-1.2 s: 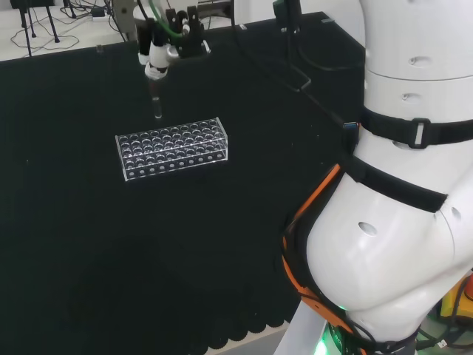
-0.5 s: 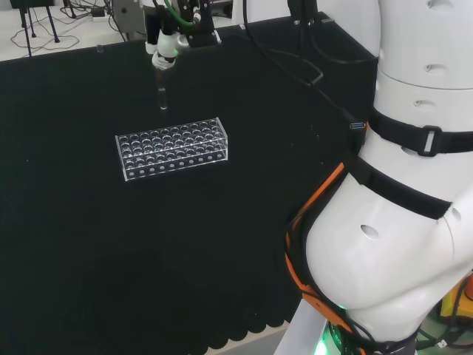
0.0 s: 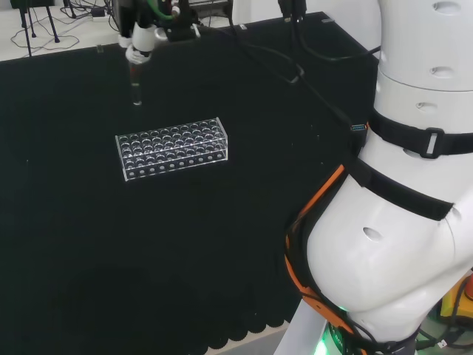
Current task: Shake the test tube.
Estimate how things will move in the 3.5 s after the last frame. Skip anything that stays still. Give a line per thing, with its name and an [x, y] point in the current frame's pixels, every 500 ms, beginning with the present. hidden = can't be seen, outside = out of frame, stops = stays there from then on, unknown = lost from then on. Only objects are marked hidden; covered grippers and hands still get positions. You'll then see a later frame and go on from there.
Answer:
clear test tube: [135, 78] [132, 77] [178, 71] [216, 67] [181, 75] [146, 81] [165, 84] [179, 82]
robot's hand: [143, 53] [134, 51] [190, 48] [224, 41] [186, 49] [148, 55] [170, 59] [190, 55]

